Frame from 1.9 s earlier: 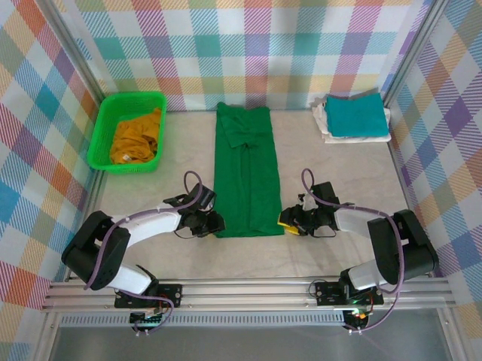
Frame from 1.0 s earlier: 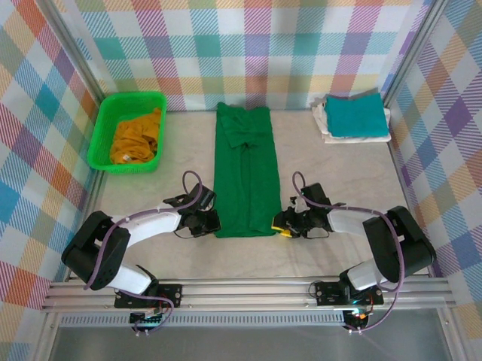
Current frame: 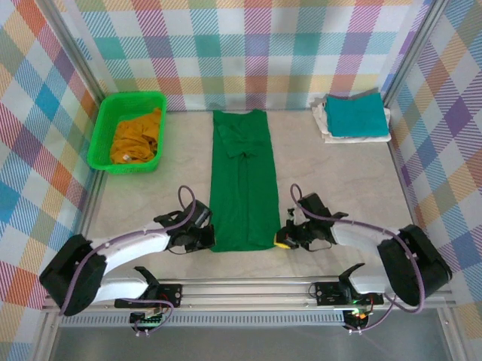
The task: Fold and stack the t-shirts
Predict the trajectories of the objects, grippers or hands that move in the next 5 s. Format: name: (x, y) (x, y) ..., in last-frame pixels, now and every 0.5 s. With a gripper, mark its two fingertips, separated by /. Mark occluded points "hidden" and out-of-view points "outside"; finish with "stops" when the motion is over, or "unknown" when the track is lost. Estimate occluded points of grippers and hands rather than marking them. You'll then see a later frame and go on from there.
green t-shirt: (244, 184) (245, 173) (245, 167) (245, 164) (245, 161) (245, 160) (243, 164) (241, 170) stops
robot's left gripper: (211, 242)/(212, 242) (215, 221)/(215, 221) (216, 176)/(216, 176) (215, 165)/(215, 165) (202, 152)/(214, 150) (218, 196)/(219, 196) (217, 201)/(217, 201) (203, 201)/(211, 198) (204, 211)/(212, 207) stops
robot's right gripper: (275, 242)/(275, 242) (274, 219)/(275, 219) (270, 172)/(271, 172) (269, 162)/(270, 162) (271, 147)/(278, 152) (267, 190)/(267, 190) (274, 206)/(274, 206) (275, 192)/(282, 196) (273, 200)/(281, 206) stops

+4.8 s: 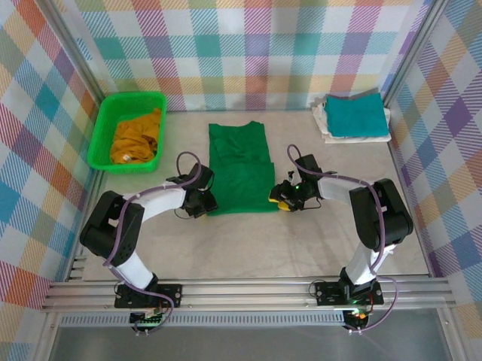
green t-shirt: (241, 170) (241, 170) (241, 170) (241, 170) (240, 170) (239, 180) (242, 187) (241, 177) (240, 167) (240, 165) (240, 162)
robot's left gripper: (205, 212)/(214, 209) (216, 212)/(219, 210) (215, 211)/(215, 211) (213, 210)/(213, 210) (212, 210)/(212, 210) (204, 219)/(204, 219) (206, 228)/(207, 228) (208, 173)/(208, 173) (207, 143)/(212, 141) (200, 132)/(210, 129) (205, 170)/(214, 168)
robot's right gripper: (270, 199)/(278, 205) (270, 199)/(277, 204) (271, 200)/(278, 205) (271, 204)/(279, 209) (272, 206)/(272, 206) (275, 215)/(275, 215) (280, 223)/(281, 223) (271, 162)/(271, 162) (269, 138)/(270, 139) (267, 125)/(273, 129) (268, 154)/(279, 160)

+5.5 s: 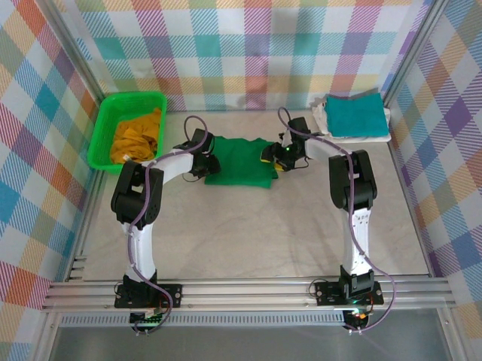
green t-shirt: (240, 162) (239, 161) (249, 151) (275, 137) (301, 122) (324, 106) (337, 108) (348, 109) stops
robot's left gripper: (207, 171)/(216, 169) (208, 171)/(216, 169) (198, 165)/(210, 160) (197, 160)/(211, 156) (232, 162)/(253, 165) (230, 164)/(251, 167) (230, 164)/(252, 167) (216, 157)/(243, 160) (171, 158)/(200, 153) (135, 188)/(162, 178) (137, 185)/(163, 177)
robot's right gripper: (262, 160)/(272, 166) (251, 161)/(257, 165) (261, 150)/(262, 151) (292, 130)/(294, 129) (314, 107)/(316, 106) (336, 94)/(338, 93) (358, 93)/(360, 93) (364, 106)/(389, 98) (377, 100)/(407, 100) (333, 163)/(359, 170) (321, 170)/(347, 172)

